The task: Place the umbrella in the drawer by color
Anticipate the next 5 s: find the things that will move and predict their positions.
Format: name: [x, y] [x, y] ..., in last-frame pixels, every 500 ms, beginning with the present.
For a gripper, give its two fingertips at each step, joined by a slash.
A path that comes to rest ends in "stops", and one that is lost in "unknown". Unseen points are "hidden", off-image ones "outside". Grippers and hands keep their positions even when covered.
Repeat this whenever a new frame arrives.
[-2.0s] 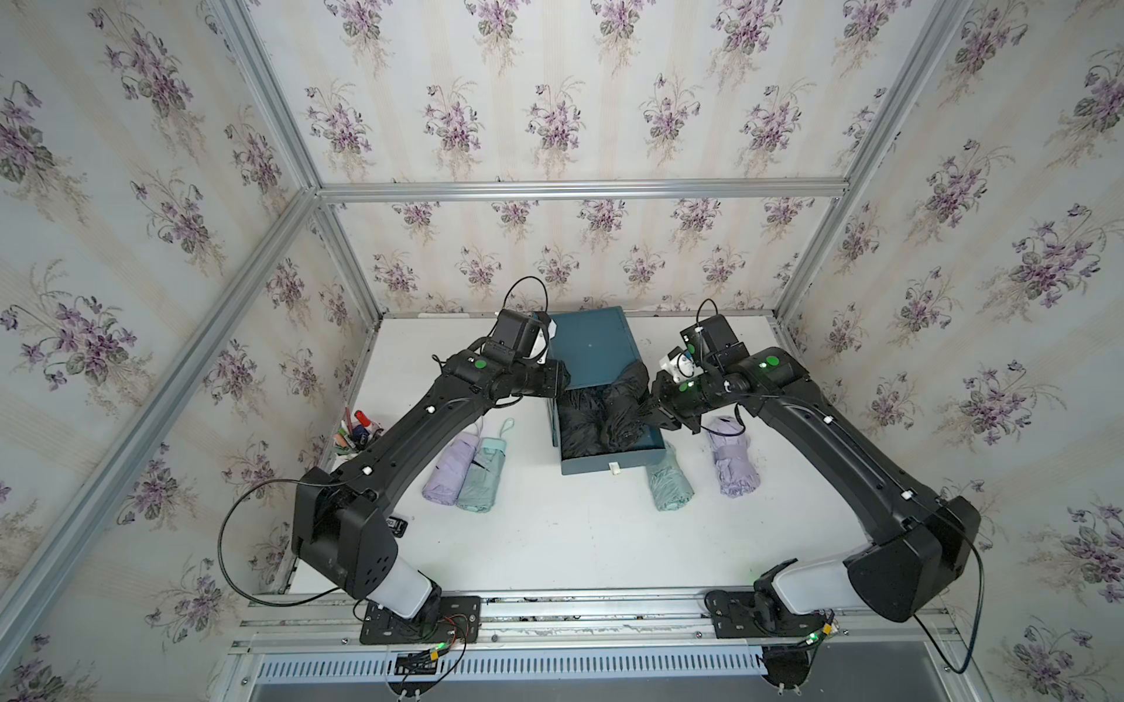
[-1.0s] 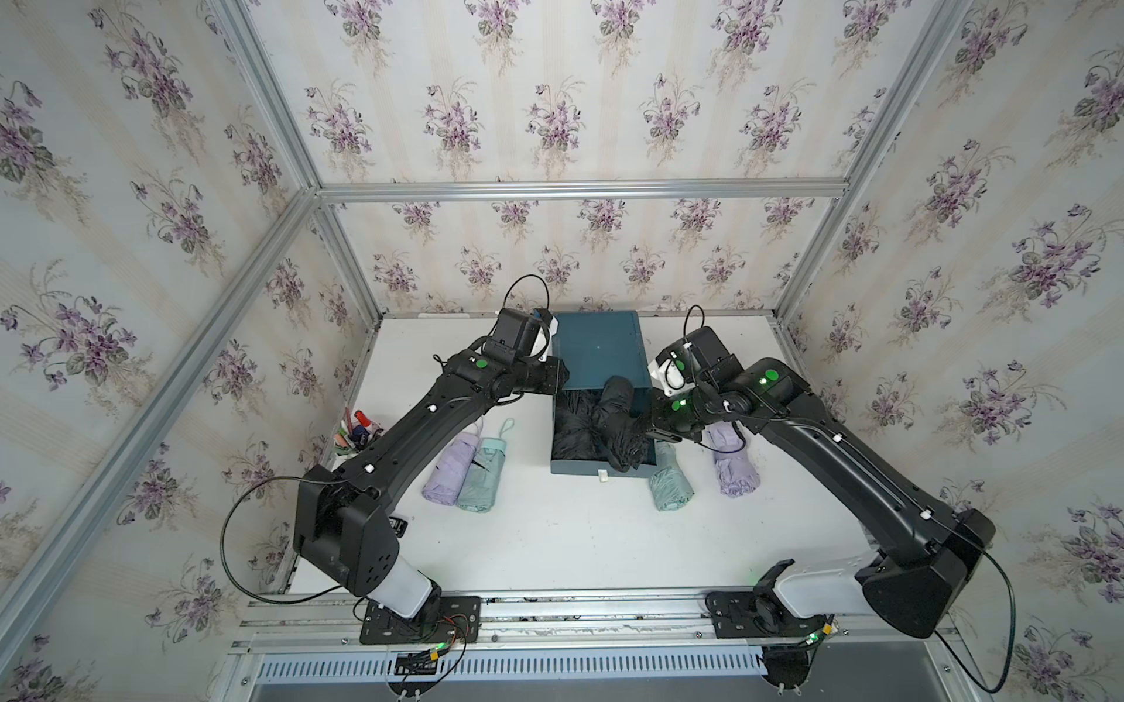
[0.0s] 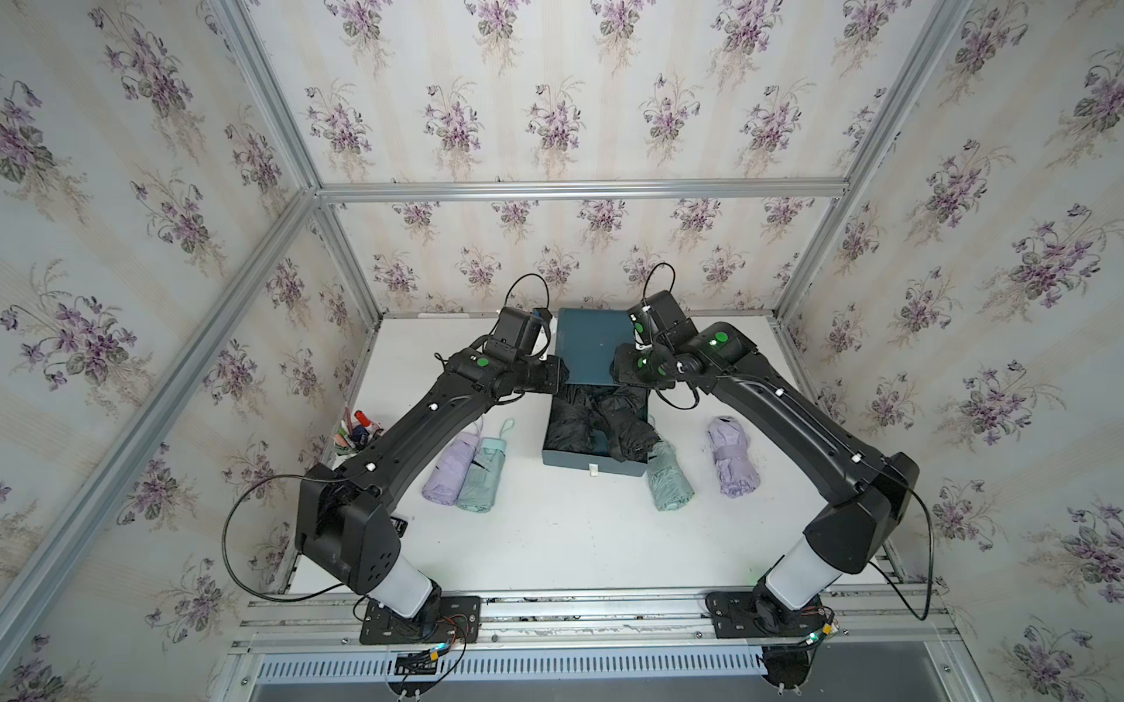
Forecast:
black folded umbrella: [625, 423] [627, 423] [630, 418] [625, 416] [625, 412] [626, 405] [627, 398] [627, 397] [625, 392] hidden hidden
teal top drawer: [597, 432] [597, 430] [602, 425] [601, 425] [602, 421] [605, 416] [608, 410] [608, 409] [604, 403] [600, 389] [599, 383]
robot's right gripper: [611, 370]/[634, 373] [619, 392]/[632, 393] [595, 384]/[624, 385] [630, 433]/[651, 431] [627, 427]/[629, 427] [608, 406]/[631, 406] [640, 420]/[668, 420] [609, 458]/[636, 454] [608, 435]/[610, 434] [597, 412]/[603, 411] [577, 401]/[600, 399]

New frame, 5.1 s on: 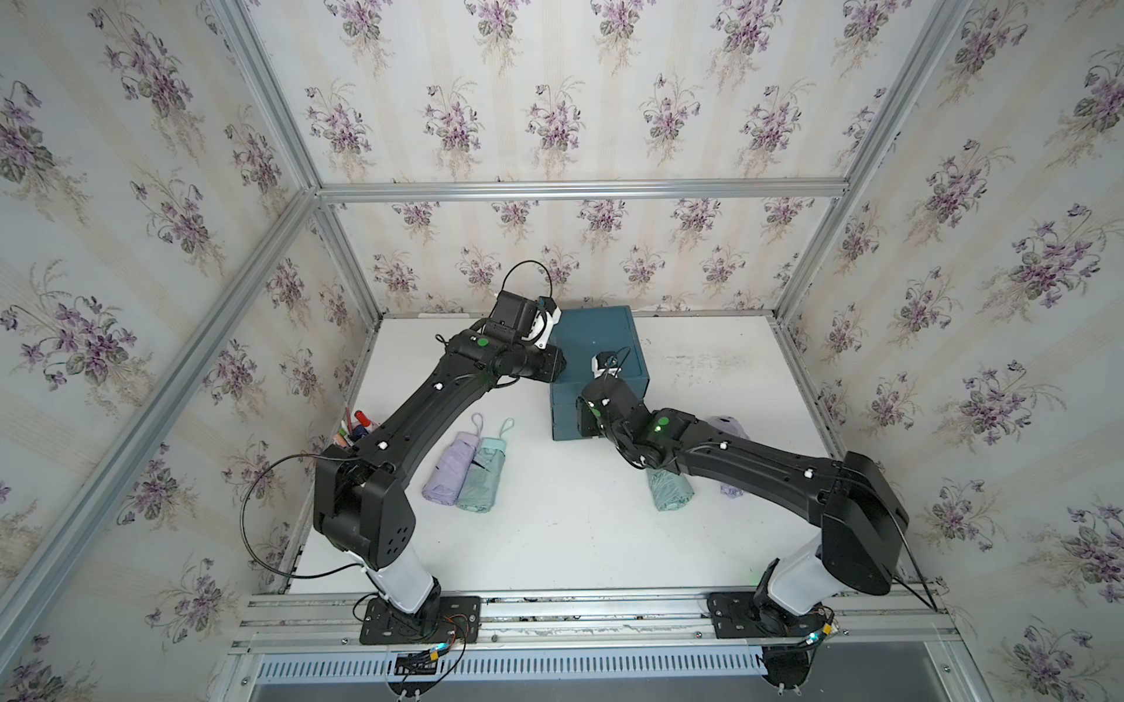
teal middle drawer: [595, 412] [595, 412] [595, 412] [597, 411] [597, 409] [591, 415] [594, 423] [594, 433] stops
robot's left gripper: [550, 363]/[565, 367] [550, 366]/[564, 369] [550, 366]/[563, 369] [550, 366]/[563, 369] [550, 367]/[563, 370] [546, 367]/[561, 370] [545, 371]/[559, 373] [547, 371]/[561, 372] [545, 372]/[564, 372] [526, 366]/[555, 368] [517, 413]/[545, 418]
robot's right gripper: [577, 403]/[601, 401] [603, 440]/[617, 443] [600, 422]/[608, 429] [593, 417]/[598, 422] [597, 411]/[602, 416] [591, 417]/[592, 418] [594, 443]/[595, 444] [598, 469]/[600, 470] [596, 475]/[599, 476] [624, 436]/[653, 443] [664, 464]/[696, 476]

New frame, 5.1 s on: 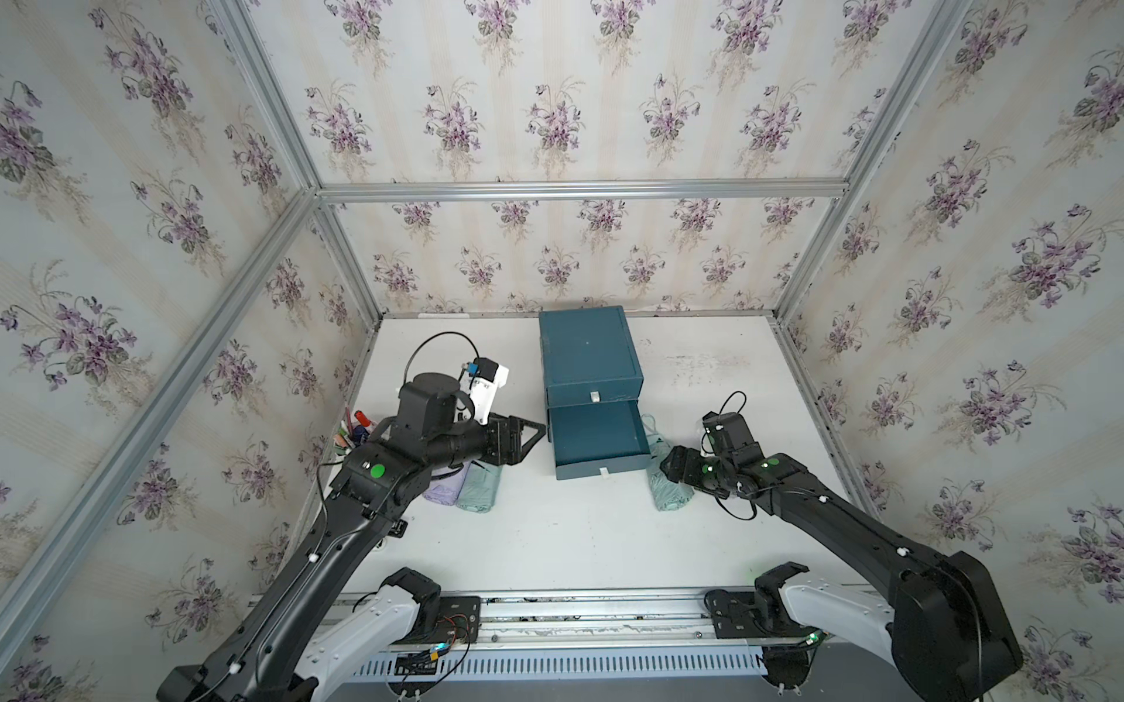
mint green umbrella: [667, 476] [670, 462] [685, 426] [661, 427] [629, 445] [612, 444] [621, 433] [620, 458] [615, 436] stops
robot's left gripper: [516, 422]/[544, 428] [514, 457]/[539, 461] [494, 444]/[528, 444] [499, 419]/[538, 417] [522, 382]/[563, 379] [529, 378]/[565, 377] [533, 374]/[565, 374] [539, 368]/[565, 369] [540, 367]/[562, 368] [541, 367]/[561, 369] [526, 373]/[556, 375]
robot's right gripper: [661, 467]/[693, 478] [667, 477]/[683, 482] [694, 446]/[697, 447] [663, 446]/[665, 446] [643, 457]/[646, 457] [620, 444]/[623, 445] [635, 435]/[637, 436] [634, 462]/[636, 463] [623, 431]/[625, 433] [613, 419]/[631, 428] [619, 441]/[643, 444]

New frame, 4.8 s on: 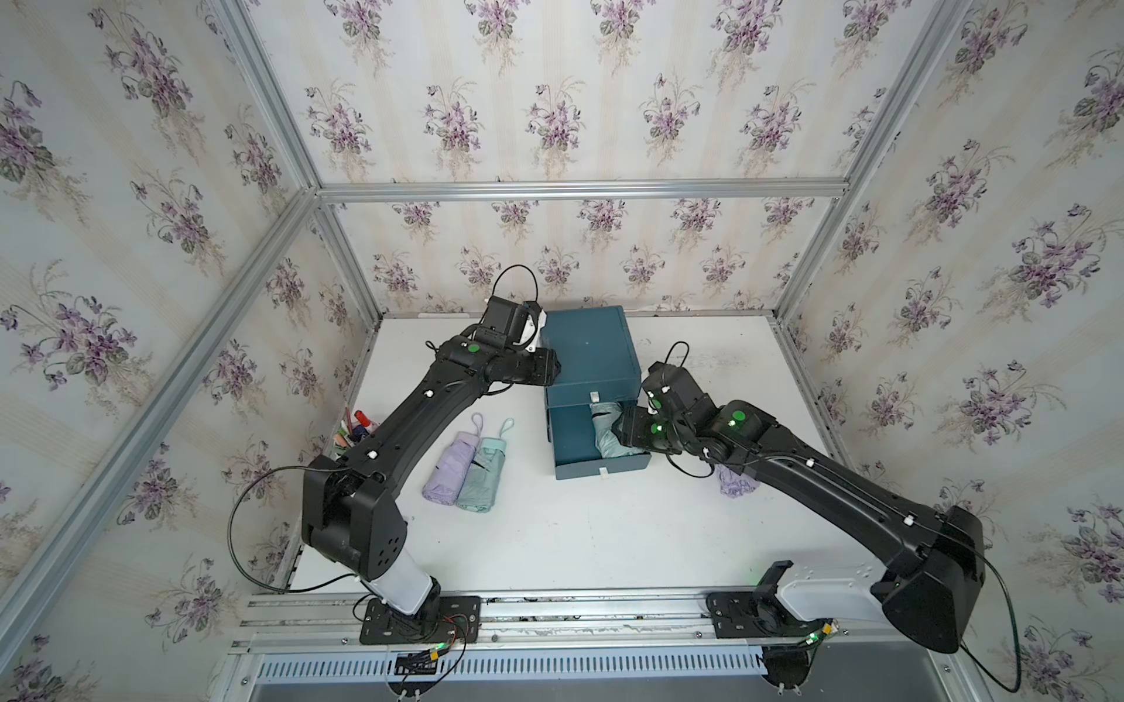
mint green sleeved umbrella: [483, 472] [483, 472] [483, 472] [484, 471] [489, 468] [492, 465] [502, 460] [507, 457] [507, 453] [517, 438] [521, 439]
robot's left gripper: [536, 368]/[558, 369] [486, 389]/[528, 387] [440, 490]/[486, 476] [467, 508]/[505, 495] [486, 506]/[520, 495] [468, 483]/[490, 473] [498, 475]/[511, 468] [490, 474]/[505, 463] [500, 467]/[506, 463] [507, 450]/[511, 448] [512, 453]/[515, 451]
robot's right gripper: [613, 428]/[638, 432] [637, 446]/[661, 449] [640, 453]/[663, 457] [641, 459]/[663, 464] [638, 462]/[658, 466] [640, 465]/[660, 470] [638, 467]/[659, 472] [631, 465]/[652, 470] [631, 469]/[645, 472] [574, 472]/[595, 472] [535, 468]/[555, 465]

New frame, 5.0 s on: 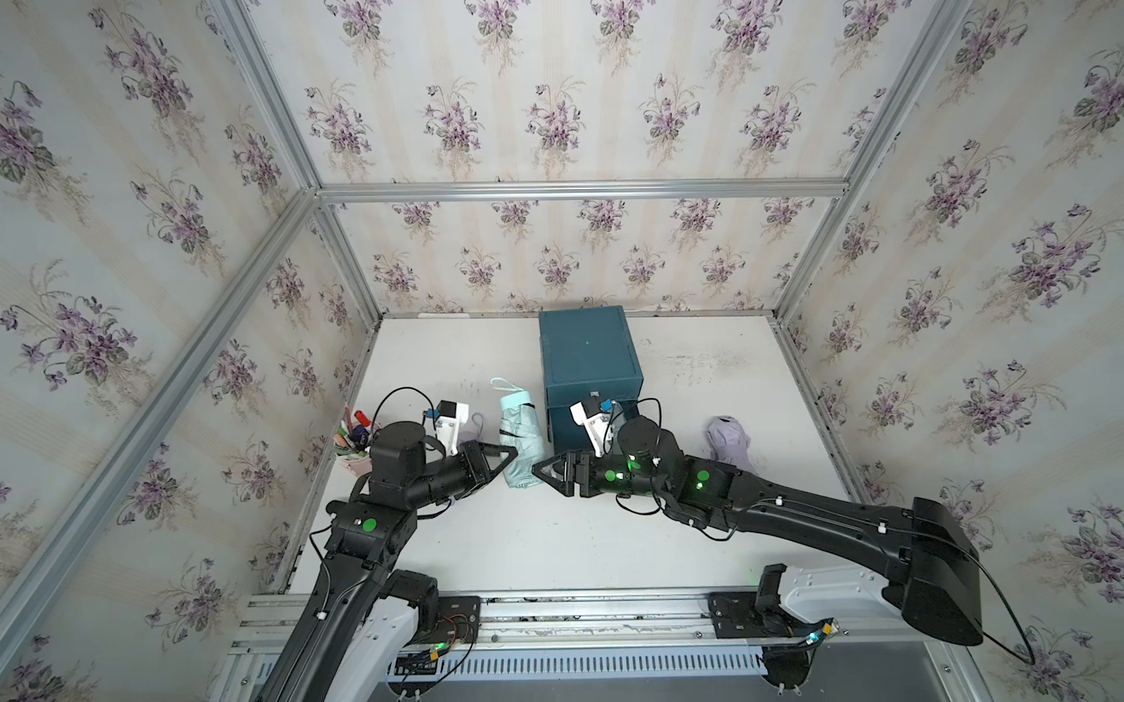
mint green sleeved umbrella: [522, 439] [529, 441] [536, 442] [599, 449] [616, 477] [613, 478] [606, 464] [587, 443] [571, 433] stops
robot's left gripper: [513, 453]/[516, 451] [520, 455]/[523, 453] [514, 457]/[529, 447] [503, 404]/[535, 398] [543, 388]/[577, 391] [535, 386]/[570, 391] [531, 381]/[567, 386] [523, 389]/[559, 392] [526, 388]/[561, 391] [525, 372]/[561, 375] [526, 365]/[559, 363]
robot's right gripper: [534, 469]/[553, 466] [532, 464]/[547, 462] [547, 464]/[550, 463] [612, 473]/[614, 473] [631, 498]/[634, 499] [624, 492]/[627, 494] [618, 471]/[621, 473] [595, 449]/[598, 452] [580, 436]/[582, 439] [578, 418]/[595, 432] [582, 456]/[597, 457]

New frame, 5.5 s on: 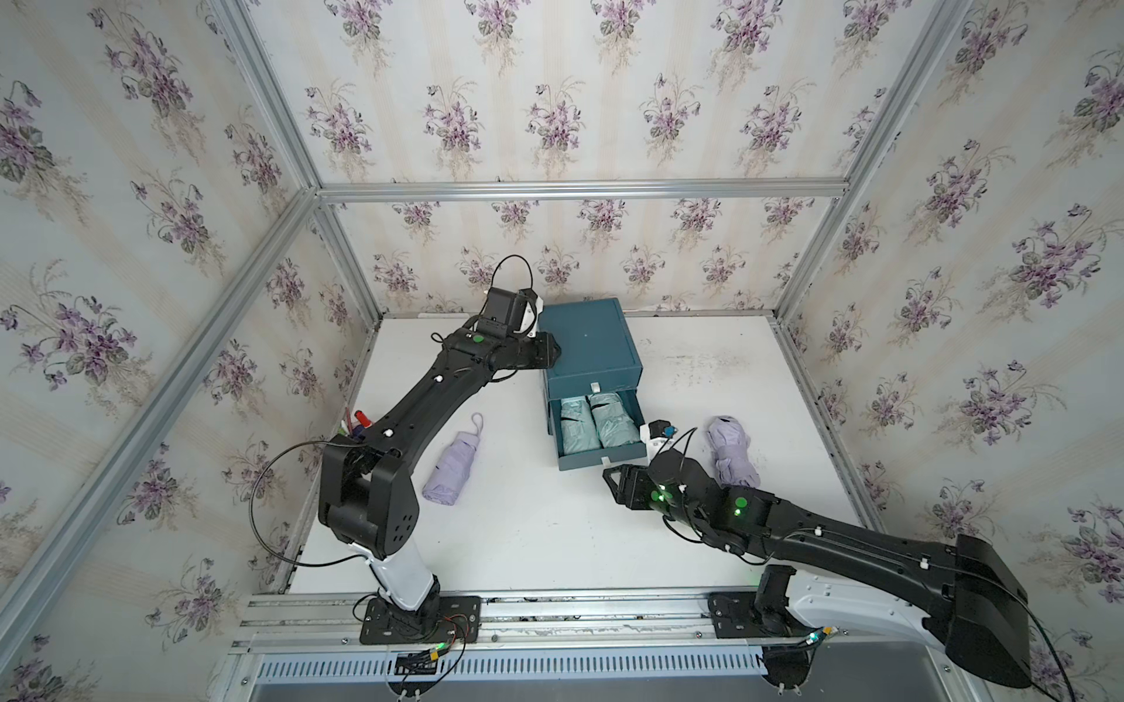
teal middle drawer: [597, 430] [597, 430] [596, 423] [594, 415] [594, 406] [594, 401] [595, 402] [595, 404] [595, 404] [594, 411] [592, 418]
robot's right gripper: [604, 474]/[629, 475] [595, 463]/[608, 464] [598, 461]/[617, 462] [597, 443]/[599, 443] [578, 416]/[593, 417] [575, 407]/[594, 407] [581, 403]/[602, 402] [602, 412]/[609, 413] [585, 405]/[595, 408] [640, 387]/[654, 395] [635, 430]/[639, 433]

